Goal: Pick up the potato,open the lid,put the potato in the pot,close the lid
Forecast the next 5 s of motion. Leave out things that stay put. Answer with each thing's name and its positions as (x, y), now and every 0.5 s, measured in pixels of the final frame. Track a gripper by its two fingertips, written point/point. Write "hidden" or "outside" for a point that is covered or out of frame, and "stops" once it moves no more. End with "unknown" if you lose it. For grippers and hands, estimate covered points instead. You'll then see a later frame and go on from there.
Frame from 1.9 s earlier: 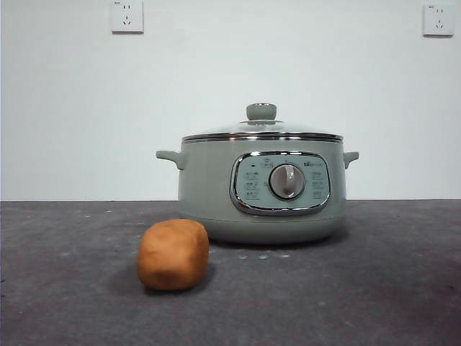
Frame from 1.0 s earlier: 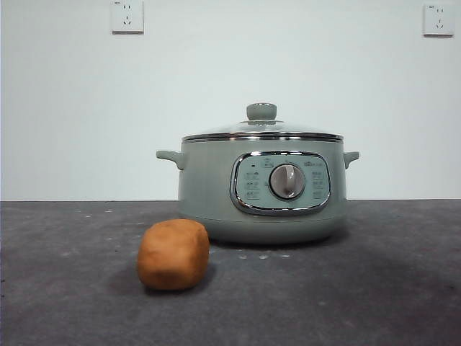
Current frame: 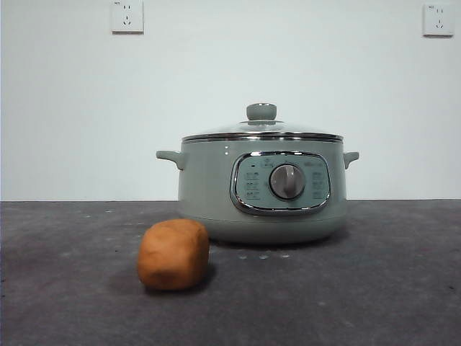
orange-brown potato: (173, 254) (173, 254) (173, 254) (173, 254) (173, 254) (173, 254) (174, 254) (179, 251) (196, 142) hidden hidden
right gripper: outside outside outside outside (357, 0)/(400, 26) (190, 77)/(272, 134) (129, 213)/(226, 240) (142, 236)/(219, 250) (161, 139)/(228, 149) outside outside

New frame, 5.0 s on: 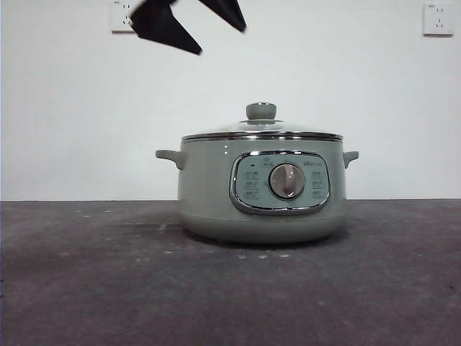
orange-brown potato: hidden hidden hidden hidden hidden hidden hidden (287, 19) (255, 114) hidden hidden
glass pot lid: (262, 127) (262, 127) (262, 127) (262, 127) (262, 127) (226, 67) (168, 15) hidden hidden hidden hidden
left gripper: (200, 53)/(244, 30) (234, 97)/(275, 85) (241, 115)/(282, 107) (246, 119)/(283, 115) (249, 118)/(279, 116) (214, 51)/(243, 49) outside outside outside outside outside
right gripper: outside outside outside outside outside outside outside (264, 11)/(310, 24) (237, 113)/(276, 115) (238, 173)/(279, 175) (242, 146)/(293, 154)

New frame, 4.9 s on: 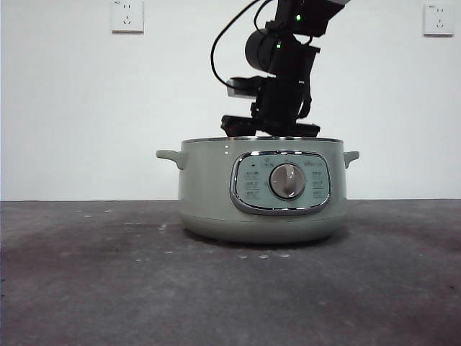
glass pot lid: hidden (79, 0) (158, 20) (222, 76) (256, 117) (260, 124) stops
left gripper: outside outside (163, 3)/(198, 0) (209, 59)/(241, 56) (245, 106)/(273, 103) (249, 116)/(277, 114) (251, 119)/(279, 117) (233, 79)/(265, 70) outside outside outside
right gripper: (235, 175)/(286, 180) (270, 33)/(320, 53) outside outside outside outside outside outside outside outside outside

